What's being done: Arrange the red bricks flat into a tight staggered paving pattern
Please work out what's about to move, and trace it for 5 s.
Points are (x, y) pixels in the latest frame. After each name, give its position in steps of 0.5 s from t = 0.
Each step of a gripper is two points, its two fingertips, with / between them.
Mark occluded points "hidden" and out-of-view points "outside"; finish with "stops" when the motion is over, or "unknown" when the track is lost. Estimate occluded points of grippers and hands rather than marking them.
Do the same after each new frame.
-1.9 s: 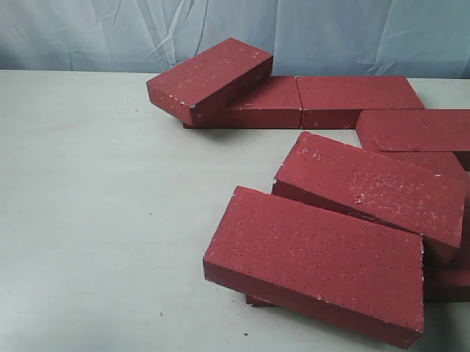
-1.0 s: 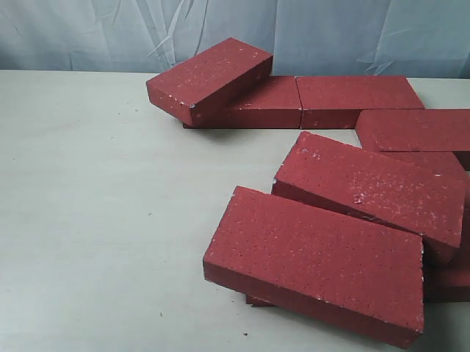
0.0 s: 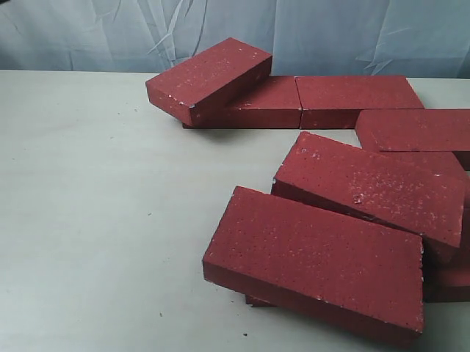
red brick: (369, 196) (369, 196) (369, 196) (369, 196) (369, 196) (369, 196) (366, 194) (318, 100) (220, 101) (153, 125) (149, 155)
robot's left gripper: outside (62, 53)/(63, 53) (103, 135)/(103, 135) (171, 152)/(171, 152) (236, 153)/(236, 153) (277, 157)/(278, 157) (288, 162)/(288, 162) (237, 80)/(237, 80) (143, 88)/(143, 88) (74, 122)/(75, 122) (76, 151)/(76, 151)
robot's right gripper: outside outside outside outside outside outside (461, 206)/(461, 206) (419, 102)/(419, 102) (310, 93)/(310, 93) (239, 106)/(239, 106) (228, 142)/(228, 142)

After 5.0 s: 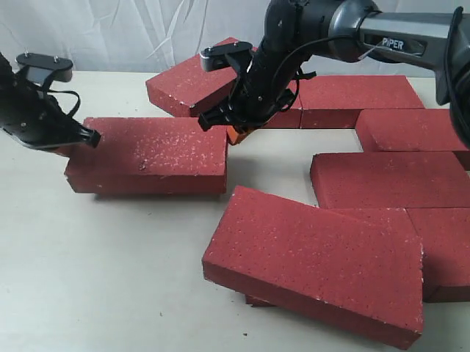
red brick: (149, 155) (153, 165) (155, 171) (155, 171) (162, 165) (176, 154) (175, 153) (174, 153) (174, 151) (173, 145) (173, 141)
robot's left gripper: (76, 151)/(76, 151) (65, 159)/(66, 159) (48, 159)/(48, 159) (72, 176)/(73, 176) (93, 165)/(94, 165) (99, 157)/(99, 157) (95, 153)/(95, 153) (93, 152)/(93, 152) (91, 154)/(91, 154) (108, 151)/(109, 151) (103, 144)/(103, 144)
robot's right gripper: (228, 142)/(228, 142) (264, 135)/(264, 135) (205, 159)/(205, 159) (155, 209)/(155, 209) (167, 202)/(167, 202) (180, 178)/(180, 178) (157, 168)/(157, 168) (156, 162)/(156, 162) (152, 208)/(152, 208) (149, 171)/(149, 171) (151, 166)/(151, 166)

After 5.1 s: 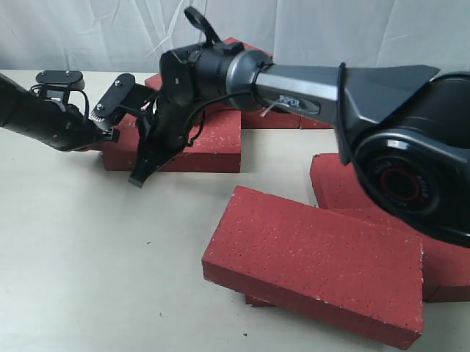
red brick: (173, 141) (176, 140) (188, 140) (200, 141) (213, 141) (226, 141) (240, 142) (250, 143) stops
robot's left gripper: (102, 144)/(102, 144) (111, 142)/(111, 142) (120, 141)/(120, 141) (134, 143)/(135, 143) (152, 148)/(152, 148) (161, 148)/(162, 148) (167, 147)/(167, 147) (182, 149)/(182, 149) (174, 149)/(174, 150) (170, 150)/(170, 150) (173, 145)/(173, 145)
robot's right gripper: (152, 163)/(152, 163) (234, 126)/(234, 126) (212, 155)/(212, 155) (217, 175)/(217, 175) (231, 166)/(231, 166) (255, 163)/(255, 163) (287, 133)/(287, 133) (282, 166)/(282, 166) (282, 163)/(282, 163) (277, 156)/(277, 156) (296, 142)/(296, 142)

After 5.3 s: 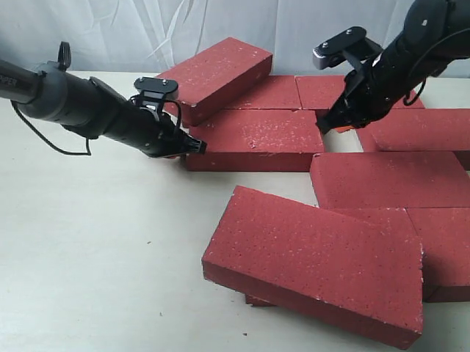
red brick: (254, 140) (263, 140) (270, 141) (271, 141) (275, 141) (287, 141) (301, 140) (305, 141) stops
robot's left gripper: (187, 151)/(187, 151) (200, 152)/(201, 153) (200, 144)/(200, 144) (201, 141)/(201, 141) (202, 144)/(202, 144) (215, 142)/(216, 142) (232, 147)/(232, 147) (246, 148)/(246, 148) (229, 158)/(229, 158) (191, 137)/(191, 137) (153, 141)/(153, 141)
robot's right gripper: (336, 128)/(336, 128) (344, 125)/(344, 125) (341, 125)/(341, 125) (340, 125)/(340, 125) (340, 126)/(340, 126) (340, 126)/(340, 126) (339, 126)/(339, 126) (339, 127)/(339, 127) (339, 127)/(339, 127) (317, 123)/(317, 123) (339, 98)/(339, 98)

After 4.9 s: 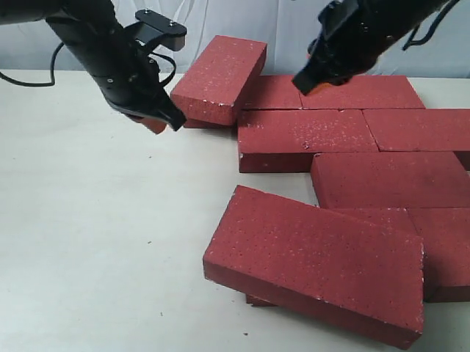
red brick: (315, 264) (315, 264) (315, 264) (315, 264) (285, 233) (255, 202) (208, 172) (163, 163) (162, 181) (160, 189) (160, 191)
robot's left gripper: (163, 130)/(163, 130) (139, 185)/(139, 185) (146, 225)/(146, 226) (170, 251)/(171, 251) (202, 240)/(202, 240) (197, 241)/(197, 242) (107, 174)/(107, 174) (89, 173)/(89, 173) (80, 190)/(80, 190) (56, 191)/(56, 192) (74, 149)/(75, 149)
robot's right gripper: (303, 86)/(303, 86) (423, 133)/(423, 133) outside (452, 317)/(452, 317) (421, 306)/(421, 306) (400, 257)/(400, 257) (282, 179)/(282, 179) (243, 166)/(243, 166) (237, 188)/(237, 188) (254, 198)/(254, 198) (248, 173)/(248, 173)

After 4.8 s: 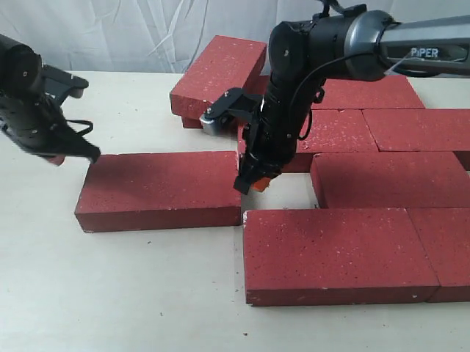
robot's left gripper: (57, 165)/(57, 166) (40, 154)/(40, 154) (53, 182)/(53, 182) (76, 181)/(76, 181) (89, 180)/(89, 180) (92, 185)/(92, 185) (93, 189)/(93, 189) (89, 168)/(89, 168) (82, 171)/(82, 171) (86, 175)/(86, 175) (89, 174)/(89, 174)
robot's right gripper: (257, 191)/(257, 191) (244, 165)/(244, 165) (258, 183)/(258, 183) (260, 190)/(260, 190) (249, 189)/(249, 189) (247, 195)/(247, 195) (251, 201)/(251, 201) (260, 199)/(260, 199) (265, 165)/(265, 165) (257, 158)/(257, 158) (259, 167)/(259, 167)

